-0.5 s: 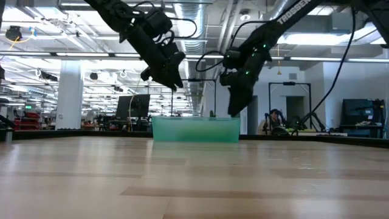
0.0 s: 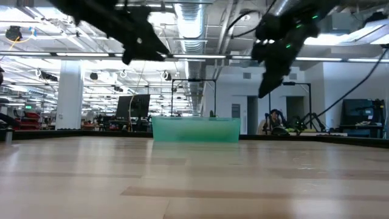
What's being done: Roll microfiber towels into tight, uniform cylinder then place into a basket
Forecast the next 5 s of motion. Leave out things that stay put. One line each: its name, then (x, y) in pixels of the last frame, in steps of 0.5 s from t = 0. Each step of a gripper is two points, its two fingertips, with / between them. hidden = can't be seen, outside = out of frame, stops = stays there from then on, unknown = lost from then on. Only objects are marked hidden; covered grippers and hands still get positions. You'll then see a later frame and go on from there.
left gripper: (164, 60)/(170, 53) (139, 50)/(141, 44) (113, 39)/(113, 35) (107, 38)/(106, 34) (106, 38)/(105, 35) (104, 39)/(104, 35) (104, 55)/(103, 52) (103, 61)/(103, 57) stops
right gripper: (260, 98)/(258, 95) (278, 63)/(283, 55) (297, 28)/(307, 16) (300, 33)/(312, 21) (300, 49)/(312, 37) (300, 65)/(312, 53) (300, 73)/(308, 61) stops

